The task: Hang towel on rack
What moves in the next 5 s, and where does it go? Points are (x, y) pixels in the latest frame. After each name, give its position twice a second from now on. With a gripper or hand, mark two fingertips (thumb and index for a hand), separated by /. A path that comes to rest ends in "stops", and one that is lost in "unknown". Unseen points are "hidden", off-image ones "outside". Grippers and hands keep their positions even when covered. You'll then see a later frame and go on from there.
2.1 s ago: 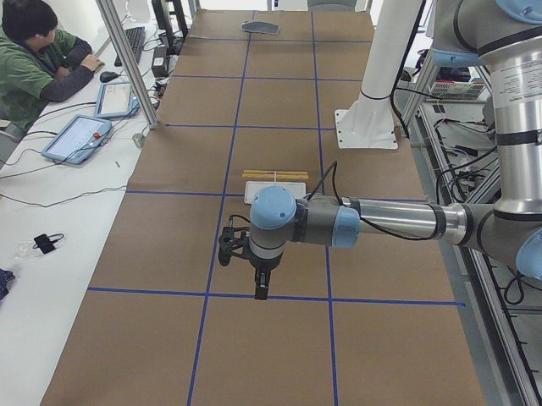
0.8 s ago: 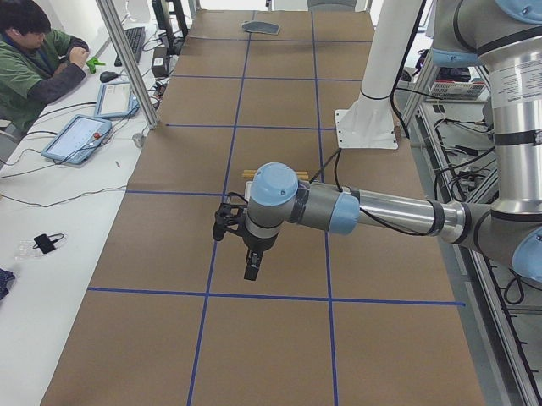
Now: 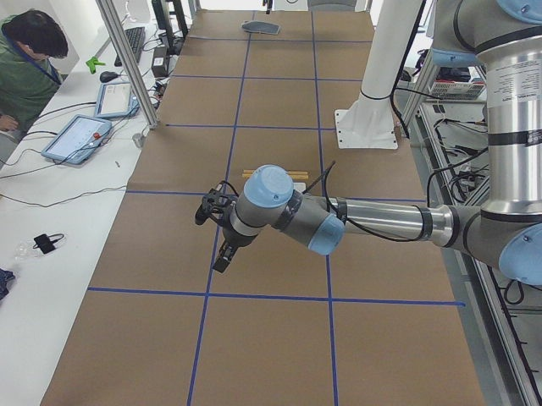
grey towel: (261, 28) (261, 28) (261, 28) (261, 28) (261, 28) (261, 28) (261, 28) (258, 26) (252, 22) (247, 18) (242, 31)
hand on the left: (16, 122)/(17, 127) (24, 115)/(25, 120) (33, 108)/(32, 114) (40, 105)/(40, 110) (46, 104)/(46, 108) (51, 98)/(50, 103) outside outside outside outside outside
robot's right gripper: (268, 14)/(264, 7) (270, 21)/(266, 14) (271, 25)/(268, 18) (270, 26)/(268, 20) (270, 25)/(268, 20) (270, 26)/(268, 21) (270, 27)/(269, 22) (269, 26)/(269, 25) (262, 21)/(262, 21) (250, 11)/(250, 11) (238, 12)/(238, 11)

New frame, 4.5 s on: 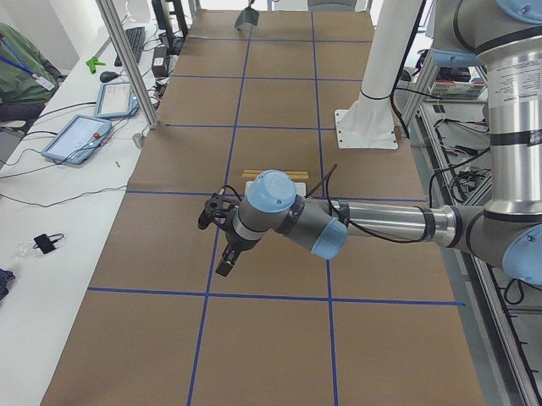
grey towel: (246, 18) (242, 32) (238, 46) (234, 59) (237, 72) (241, 84) (245, 92) (247, 92) (249, 94) (251, 107) (253, 119)
robot's left gripper: (220, 269)/(235, 241) (219, 257)/(235, 230) (213, 218)/(227, 192) (216, 177)/(228, 153) (227, 138)/(235, 115) (242, 115)/(249, 93) (249, 105)/(255, 84) (251, 102)/(256, 86) (253, 96)/(255, 92) stops
robot's right gripper: (250, 11)/(250, 11) (237, 12)/(237, 12) (233, 28)/(233, 28) (237, 48)/(237, 48) (244, 65)/(244, 64) (251, 74)/(250, 73) (256, 78)/(255, 78) stops

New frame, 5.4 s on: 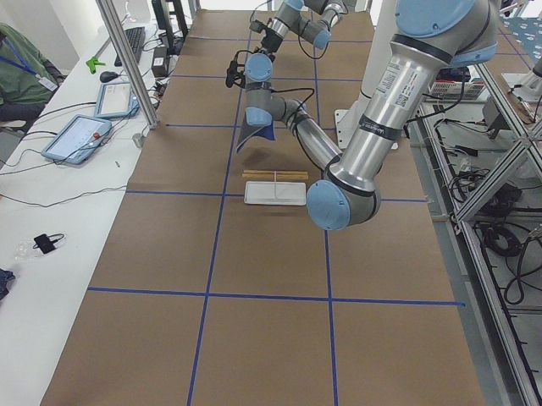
grey towel: (255, 129) (254, 138) (253, 148) (252, 158) (256, 165) (262, 171) (265, 175) (263, 176) stops
robot's left gripper: (254, 93)/(254, 93) (256, 97)/(256, 97) (256, 111)/(256, 111) (255, 135)/(255, 135) (257, 164)/(257, 164) (258, 183)/(258, 183) (254, 196)/(258, 188) (240, 214)/(253, 191) (221, 251)/(237, 228) (225, 300)/(241, 275) (238, 316)/(252, 289)
robot's right gripper: (256, 78)/(249, 73) (240, 61)/(238, 53) (234, 42)/(229, 32) (232, 29)/(226, 20) (234, 17)/(227, 9) (241, 10)/(234, 2) (249, 6)/outside (256, 8)/(251, 0) (266, 9)/(261, 2) stops

